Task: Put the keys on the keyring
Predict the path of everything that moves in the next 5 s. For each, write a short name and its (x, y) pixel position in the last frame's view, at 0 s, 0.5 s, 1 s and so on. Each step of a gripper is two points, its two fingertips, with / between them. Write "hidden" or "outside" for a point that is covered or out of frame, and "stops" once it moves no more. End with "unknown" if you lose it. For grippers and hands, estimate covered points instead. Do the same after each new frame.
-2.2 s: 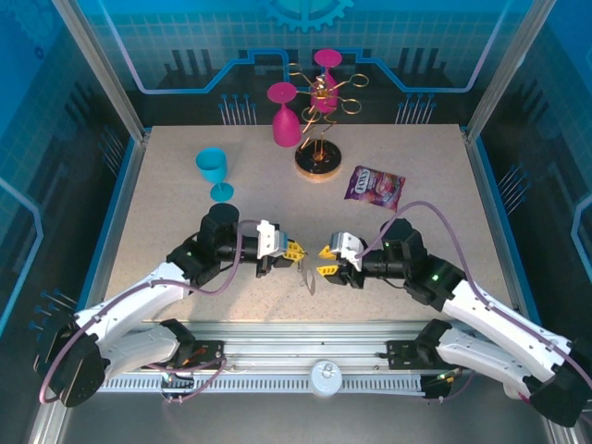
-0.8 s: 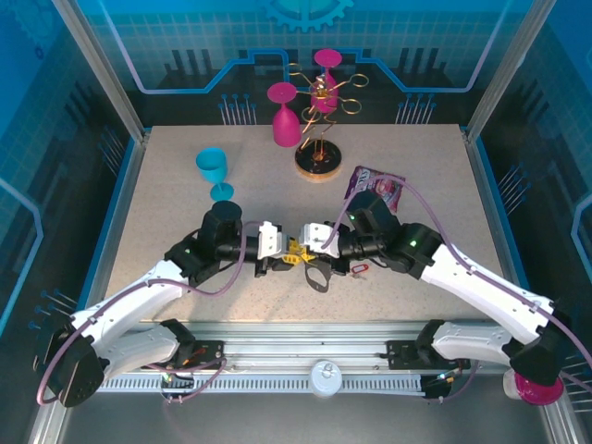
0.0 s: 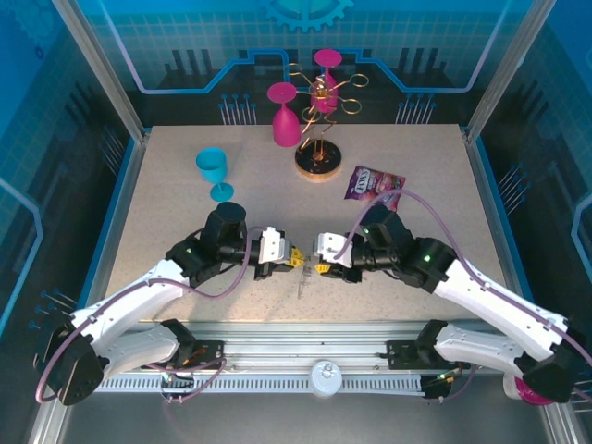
key with red tag: hidden hidden (359, 271) (359, 271) hidden hidden hidden hidden (326, 258) (313, 259) (307, 257)
robot's right gripper: (317, 266)/(318, 256) (315, 261)/(316, 252) (362, 260)/(369, 257) (349, 268)/(361, 265) (345, 270)/(352, 268) (349, 272)/(355, 270) (353, 270)/(353, 270) (351, 242)/(351, 242) (328, 254)/(328, 254) (315, 253)/(315, 253) (311, 249)/(311, 249)

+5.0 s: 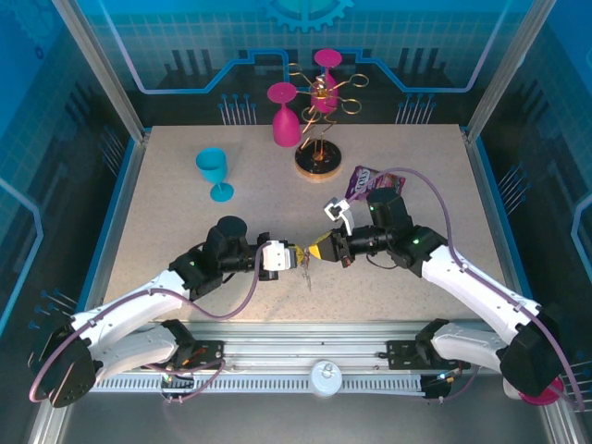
metal keyring holder: (306, 271) (302, 271) (302, 265) (305, 264) (301, 265) (295, 267) (294, 268) (300, 269) (305, 269) stops
robot's left gripper: (303, 255)/(303, 255) (301, 257)/(301, 257) (300, 250)/(300, 250) (302, 245)/(302, 245) (304, 248)/(304, 248) (304, 248)/(305, 248) (305, 247)/(305, 247) (307, 251)/(307, 251) (308, 251)/(308, 252) (306, 240)/(308, 252) (301, 245)/(303, 255)
robot's right gripper: (311, 249)/(311, 249) (310, 250)/(310, 250) (309, 246)/(309, 246) (323, 241)/(334, 232) (320, 260)/(326, 242) (314, 251)/(314, 250) (317, 251)/(323, 235) (312, 249)/(314, 238) (310, 249)/(310, 247) (311, 249)/(312, 248) (307, 251)/(307, 250)

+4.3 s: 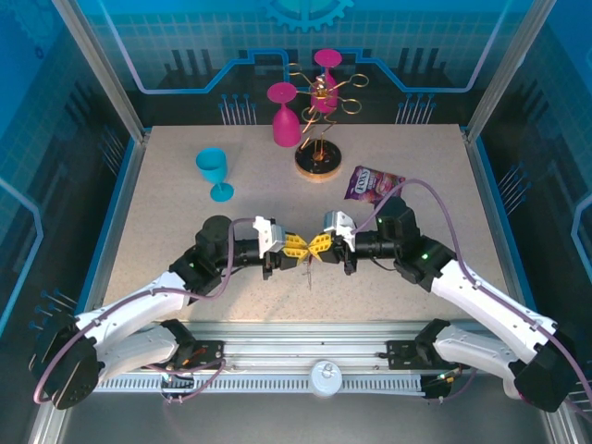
robot's left gripper: (308, 247)/(308, 252) (302, 242)/(304, 255) (303, 253)/(303, 253) (304, 255)/(304, 256) (305, 256)/(305, 256) (306, 258)/(306, 258) (309, 254)/(309, 255) (309, 255)/(309, 255) (307, 248)/(308, 256) (304, 255)/(304, 255) (305, 261)/(306, 261)
robot's right gripper: (310, 249)/(311, 248) (310, 249)/(310, 248) (304, 251)/(304, 251) (314, 260)/(316, 243) (313, 259)/(313, 253) (311, 260)/(311, 255) (316, 260)/(318, 244) (312, 256)/(313, 246) (311, 252)/(311, 252) (308, 254)/(307, 253) (320, 267)/(321, 250)

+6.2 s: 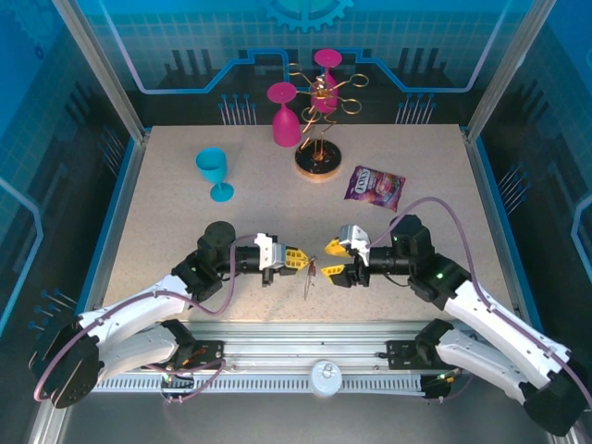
robot's right gripper: (323, 270)/(325, 252) (314, 270)/(318, 257) (316, 264)/(316, 263) (328, 270)/(334, 253) (316, 273)/(319, 261) (316, 270)/(317, 262) (315, 265)/(315, 265) (314, 261)/(314, 261) (321, 261)/(324, 246) (317, 267)/(319, 258) (317, 267)/(317, 266)

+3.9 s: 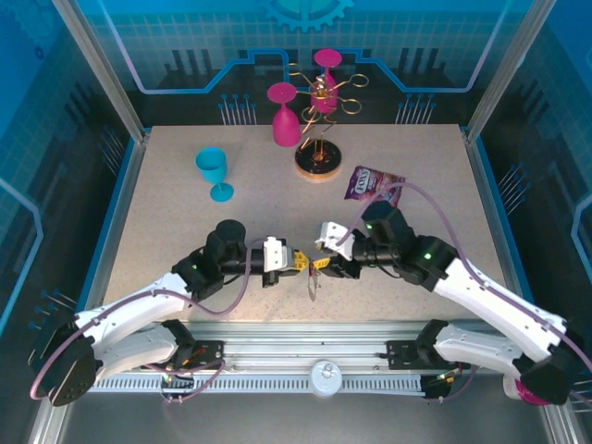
robot's right gripper: (316, 263)/(319, 249) (318, 267)/(320, 256) (318, 266)/(318, 266) (317, 268)/(319, 255) (315, 268)/(316, 258) (313, 266)/(313, 265) (314, 260)/(314, 260) (310, 262)/(310, 262) (321, 268)/(323, 251) (312, 263)/(312, 256) (314, 259)/(314, 259)

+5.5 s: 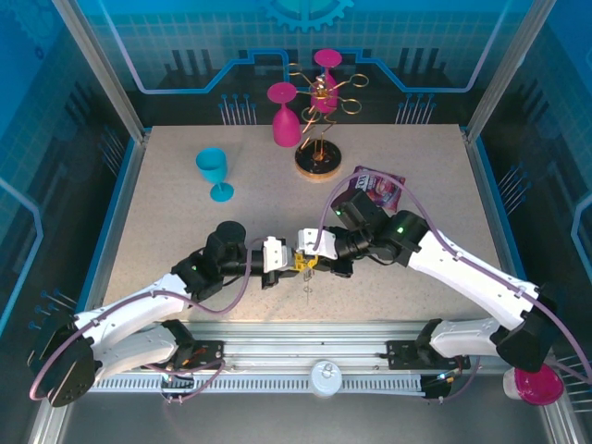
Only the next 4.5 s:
metal keyring holder: (308, 284) (307, 278) (307, 277) (300, 280) (305, 279) (310, 277) (313, 275) (316, 272) (302, 260) (262, 259)
key with red tag: (310, 271) (311, 266) (311, 265) (311, 270) (311, 270) (312, 267) (314, 259) (316, 251) (299, 239) (273, 237)
robot's left gripper: (307, 264)/(307, 264) (308, 262)/(308, 262) (308, 260)/(308, 260) (305, 264)/(305, 264) (307, 261)/(307, 261) (309, 257)/(309, 258) (309, 259)/(309, 259) (310, 255)/(310, 255) (281, 216)/(300, 253) (191, 198)/(231, 203)
robot's right gripper: (311, 263)/(311, 263) (321, 270)/(322, 253) (317, 260)/(317, 259) (313, 266)/(313, 263) (321, 269)/(323, 252) (313, 275)/(315, 258) (317, 261)/(317, 260) (322, 253)/(322, 252) (309, 240)/(309, 240) (257, 239)/(257, 238)

